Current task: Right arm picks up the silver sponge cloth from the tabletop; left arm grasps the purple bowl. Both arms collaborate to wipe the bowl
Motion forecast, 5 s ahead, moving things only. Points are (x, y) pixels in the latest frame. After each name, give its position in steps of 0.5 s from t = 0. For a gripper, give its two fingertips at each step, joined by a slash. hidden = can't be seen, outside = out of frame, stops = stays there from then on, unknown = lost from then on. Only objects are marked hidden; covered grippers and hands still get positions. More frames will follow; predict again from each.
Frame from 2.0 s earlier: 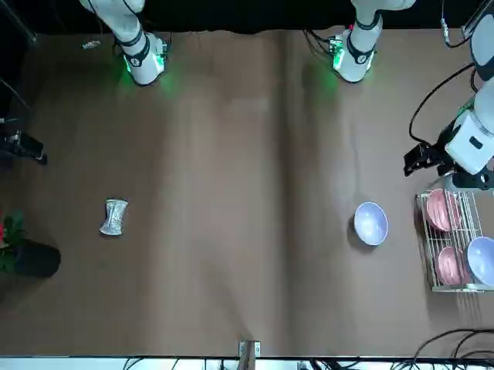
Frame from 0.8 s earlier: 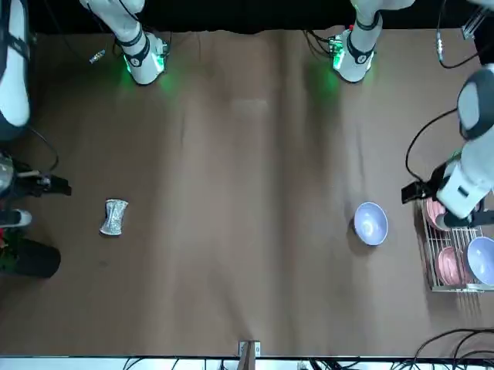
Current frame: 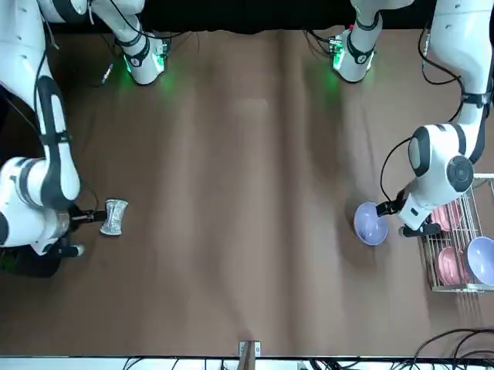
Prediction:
silver sponge cloth: (114, 217) (114, 217) (114, 217) (114, 217) (114, 217) (115, 214) (136, 208) (167, 197) (195, 186) (215, 187) (222, 193)
purple bowl: (370, 224) (370, 224) (371, 223) (372, 221) (358, 227) (315, 220) (274, 206) (247, 201) (228, 199) stops
left gripper: (107, 214)/(107, 218) (115, 214)/(114, 219) (118, 214)/(118, 219) (120, 215)/(119, 220) (115, 216)/(115, 220) (116, 214)/(116, 218) (136, 207)/(136, 213) (167, 196)/(166, 204) (194, 185)/(193, 194) (214, 186)/(213, 195) (221, 192)/(220, 199)
right gripper: (377, 210)/(379, 216) (376, 214)/(379, 220) (380, 215)/(383, 220) (382, 215)/(384, 220) (369, 219)/(371, 224) (327, 212)/(329, 217) (284, 198)/(286, 203) (256, 194)/(259, 199) (235, 192)/(239, 197) stops

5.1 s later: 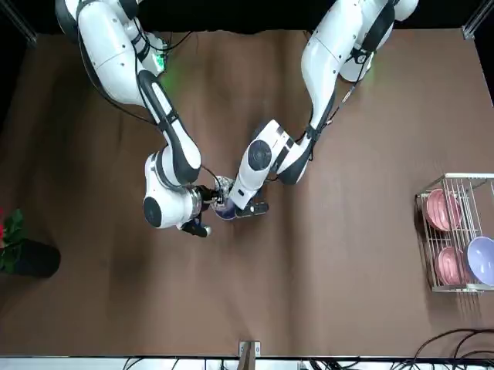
silver sponge cloth: (223, 193) (225, 198) (226, 197) (225, 196) (223, 201) (222, 202) (224, 198) (223, 194) (200, 187) (147, 205) (120, 205)
purple bowl: (228, 199) (228, 200) (228, 200) (228, 200) (228, 201) (228, 202) (228, 202) (228, 201) (228, 203) (237, 208) (277, 212)
left gripper: (222, 193)/(221, 200) (226, 196)/(225, 203) (228, 194)/(227, 202) (227, 195)/(226, 202) (222, 201)/(221, 209) (222, 202)/(220, 210) (223, 198)/(222, 206) (223, 194)/(222, 202) (200, 187)/(198, 196) (146, 205)/(143, 215) (121, 204)/(118, 214)
right gripper: (235, 192)/(239, 197) (235, 193)/(239, 197) (235, 193)/(239, 197) (235, 193)/(239, 198) (235, 194)/(239, 199) (235, 195)/(239, 200) (235, 195)/(239, 199) (235, 194)/(239, 199) (236, 196)/(239, 200) (245, 201)/(247, 206) (284, 205)/(286, 211)

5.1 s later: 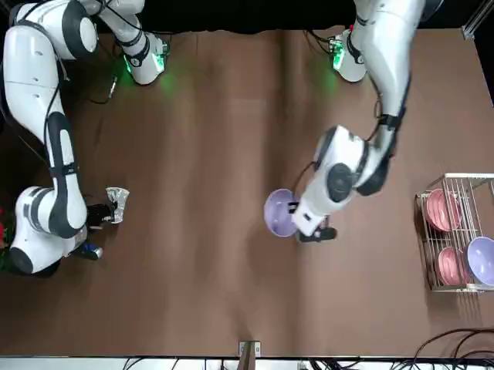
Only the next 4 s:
purple bowl: (283, 213) (327, 220) (354, 217) (357, 215) (359, 213) stops
left gripper: (117, 204)/(115, 214) (122, 207)/(120, 216) (121, 211)/(119, 220) (85, 175)/(83, 183) (49, 138)/(47, 146) (43, 123)/(41, 130) stops
right gripper: (289, 205)/(291, 211) (333, 213)/(335, 219) (362, 211)/(364, 217) (364, 211)/(366, 217) (367, 210)/(368, 217) (374, 211)/(376, 218) (384, 215)/(385, 224) (396, 202)/(397, 210) (410, 182)/(411, 189)

